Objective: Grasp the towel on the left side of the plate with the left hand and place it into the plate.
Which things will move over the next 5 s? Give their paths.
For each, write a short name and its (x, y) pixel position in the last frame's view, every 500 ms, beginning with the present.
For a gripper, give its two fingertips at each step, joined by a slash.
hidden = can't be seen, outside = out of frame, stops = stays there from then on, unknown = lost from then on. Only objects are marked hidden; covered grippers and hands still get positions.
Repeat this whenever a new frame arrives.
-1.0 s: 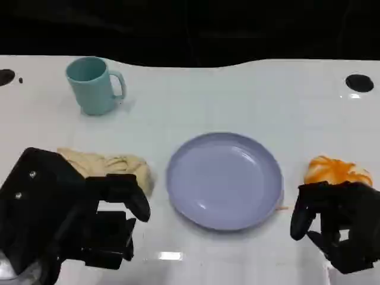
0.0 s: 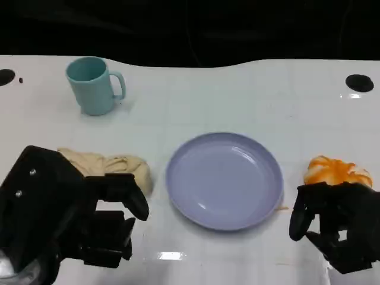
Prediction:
rolled beige towel: (99, 173) (99, 173) (99, 173) (99, 172) (101, 171) (105, 167) (114, 153) (150, 136) (177, 151) (204, 165) (214, 173)
left gripper: (46, 151)/(144, 218) (74, 185)/(132, 178) (103, 209)/(122, 141) (129, 202)/(116, 138) (140, 201)/(117, 152) (140, 200)/(120, 150) (150, 192)/(127, 128) (182, 177)/(162, 106) (206, 185)/(192, 112) (229, 192)/(222, 118) (222, 190)/(229, 119)
right gripper: (306, 233)/(294, 239) (301, 230)/(289, 236) (296, 228)/(284, 234) (294, 230)/(282, 236) (293, 231)/(280, 238) (293, 231)/(280, 238) (294, 232)/(281, 238) (294, 232)/(281, 238) stops

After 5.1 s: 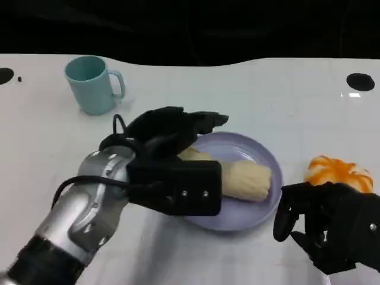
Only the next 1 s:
left gripper: (217, 188)/(227, 118) (137, 166)/(200, 151) (33, 131)/(161, 207)

